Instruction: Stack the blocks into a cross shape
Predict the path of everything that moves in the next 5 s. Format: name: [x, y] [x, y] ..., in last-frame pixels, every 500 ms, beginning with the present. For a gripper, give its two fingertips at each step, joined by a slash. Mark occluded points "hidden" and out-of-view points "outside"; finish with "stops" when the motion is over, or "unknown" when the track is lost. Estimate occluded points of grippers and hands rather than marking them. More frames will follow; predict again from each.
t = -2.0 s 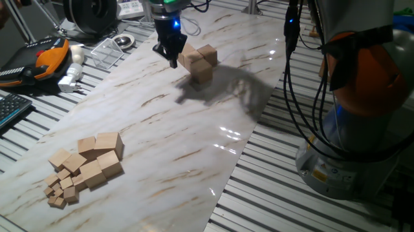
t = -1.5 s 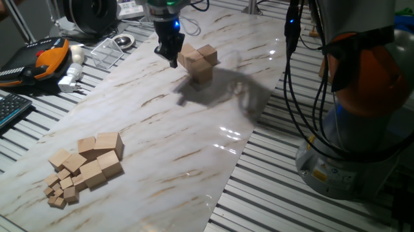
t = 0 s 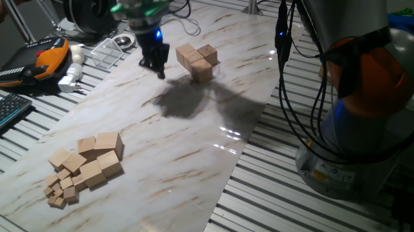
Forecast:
gripper: [161, 77]/[161, 77] [150, 88]/[150, 88] [147, 91]/[147, 91] [148, 95]/[148, 95] [148, 95]/[148, 95] [148, 95]/[148, 95] [141, 106]/[143, 105] [134, 116]/[136, 115] [137, 112]/[137, 112] [137, 112]/[137, 112] [117, 115]/[120, 112]

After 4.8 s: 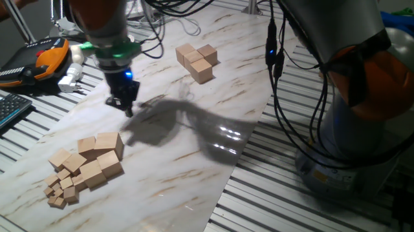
gripper: [131, 114]/[131, 114] [105, 118]/[113, 112] [89, 136]/[103, 121] [85, 144]/[96, 125] [93, 145]/[100, 126] [97, 146]/[104, 128] [96, 148]/[104, 130] [96, 146]/[104, 127] [98, 146]/[104, 131] [99, 146]/[106, 130] [99, 146]/[106, 128]

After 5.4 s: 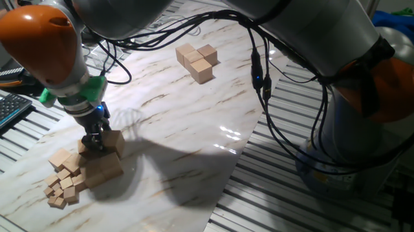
large wooden cube: [113, 143] [114, 132] [121, 119] [131, 110] [136, 108] [137, 106] [135, 106] [134, 107] [131, 108] stops
gripper: [102, 148]/[108, 130] [104, 142]/[108, 126] [109, 122]/[114, 108] [122, 111]/[129, 98] [126, 109]/[135, 97] [125, 107]/[137, 95] [124, 105]/[138, 95] [122, 105]/[138, 96] [119, 104]/[136, 98] stops

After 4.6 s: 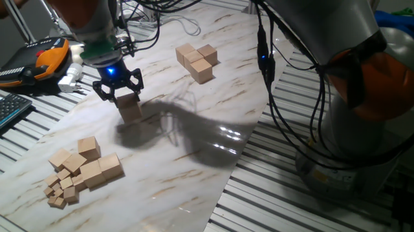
large wooden cube: [129, 108] [129, 109] [138, 102] [148, 94] [158, 86] [158, 84] [157, 85] [157, 85] [158, 84] [164, 77] [171, 71]
gripper: [119, 103]/[136, 98] [119, 102]/[136, 100] [127, 97]/[144, 98] [140, 86]/[156, 89] [152, 77]/[166, 82] [153, 75]/[166, 81] [153, 76]/[163, 82] [152, 77]/[163, 82] [152, 76]/[164, 81] [160, 67]/[172, 73] [168, 62]/[177, 69]

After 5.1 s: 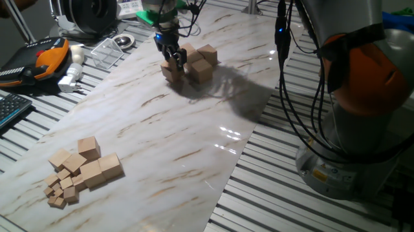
gripper: [168, 62]/[178, 69] [173, 62]/[183, 69] [177, 62]/[186, 69] [177, 62]/[187, 69] [177, 62]/[187, 69] [177, 62]/[186, 69] [176, 61]/[185, 69] [177, 62]/[185, 69] [176, 61]/[186, 69] [174, 60]/[184, 69] [172, 58]/[182, 67]

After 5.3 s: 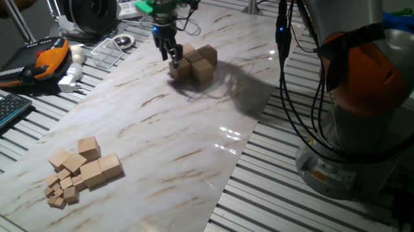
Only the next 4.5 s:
gripper: [164, 59]/[175, 67] [162, 68]/[166, 71] [168, 70]/[168, 70] [170, 69]/[170, 69] [166, 70]/[166, 70] [155, 70]/[155, 70] [157, 83]/[157, 83] [153, 90]/[153, 90] [153, 84]/[153, 84] [158, 83]/[158, 83]

